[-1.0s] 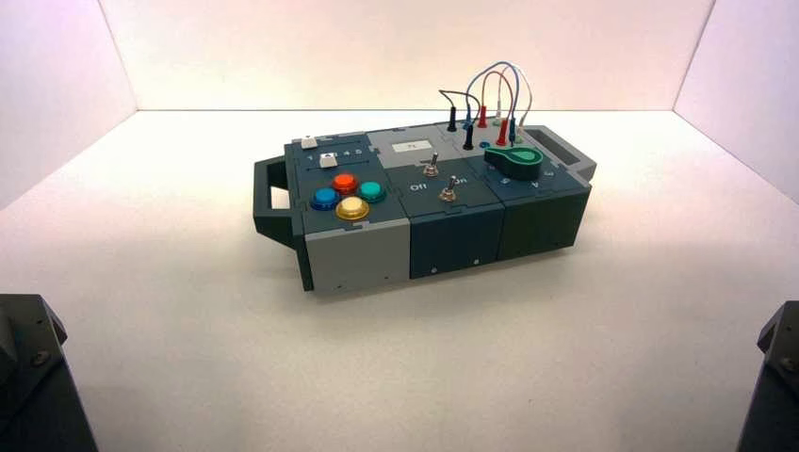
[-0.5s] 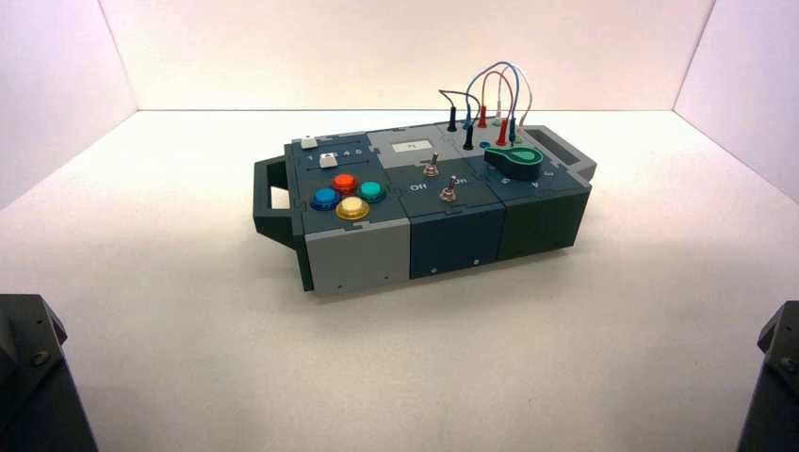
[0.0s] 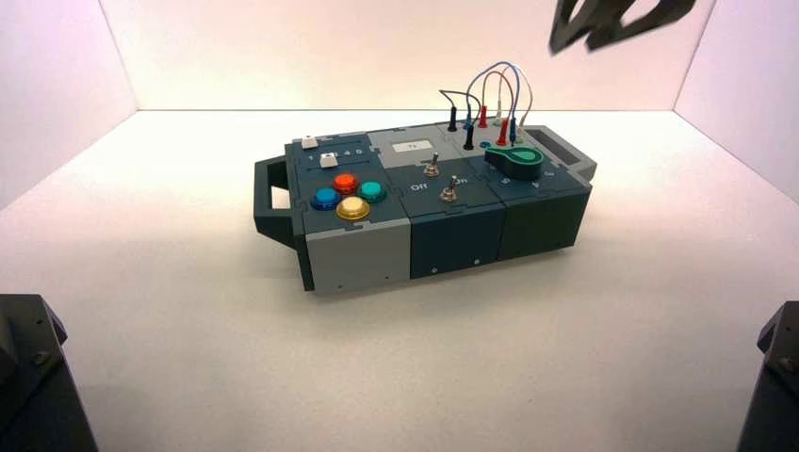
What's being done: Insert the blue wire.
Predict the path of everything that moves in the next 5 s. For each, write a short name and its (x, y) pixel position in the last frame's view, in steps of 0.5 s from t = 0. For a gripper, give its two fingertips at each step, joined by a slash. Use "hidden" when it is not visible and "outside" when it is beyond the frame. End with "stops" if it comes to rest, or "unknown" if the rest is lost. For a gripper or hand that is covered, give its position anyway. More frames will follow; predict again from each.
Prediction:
blue wire plug: (512, 130) (512, 130) (512, 130) (512, 130) (512, 130) (511, 130) (511, 130) (506, 128) (496, 125) (485, 126) (483, 127)
robot's right gripper: (546, 17)/(630, 20) (500, 78)/(573, 82) (496, 105)/(564, 106) (486, 114)/(546, 113) (503, 116)/(541, 114) (497, 117)/(533, 114) (511, 113)/(511, 113) (512, 111)/(512, 111) (498, 88)/(498, 88) (483, 105)/(483, 105) (481, 106)/(481, 106)

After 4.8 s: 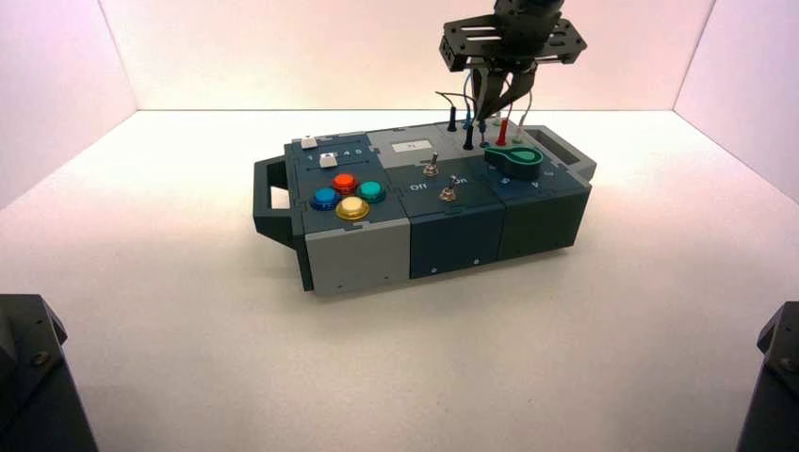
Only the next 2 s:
robot's right gripper: (480, 106)/(480, 106) (482, 108)/(482, 108) (485, 118)/(485, 118) (486, 129)/(486, 129) (484, 138)/(484, 138)

